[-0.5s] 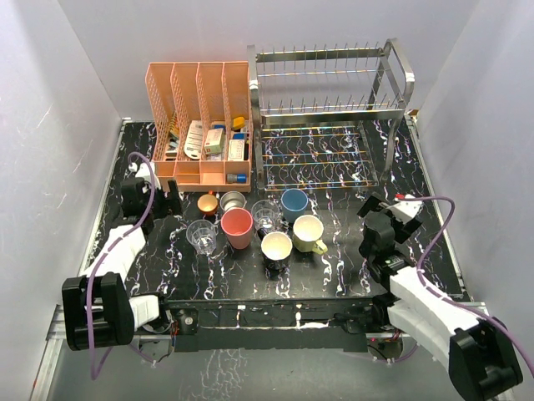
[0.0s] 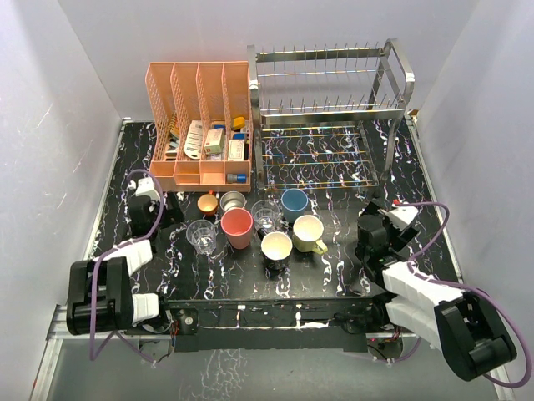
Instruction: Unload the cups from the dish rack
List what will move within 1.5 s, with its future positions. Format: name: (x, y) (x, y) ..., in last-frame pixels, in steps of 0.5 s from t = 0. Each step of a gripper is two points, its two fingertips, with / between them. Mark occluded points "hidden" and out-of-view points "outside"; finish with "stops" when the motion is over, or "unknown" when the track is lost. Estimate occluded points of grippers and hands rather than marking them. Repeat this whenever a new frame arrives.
robot's right gripper: (378, 209)/(403, 227) (371, 203)/(400, 213) (357, 198)/(385, 202) (348, 194)/(376, 195)

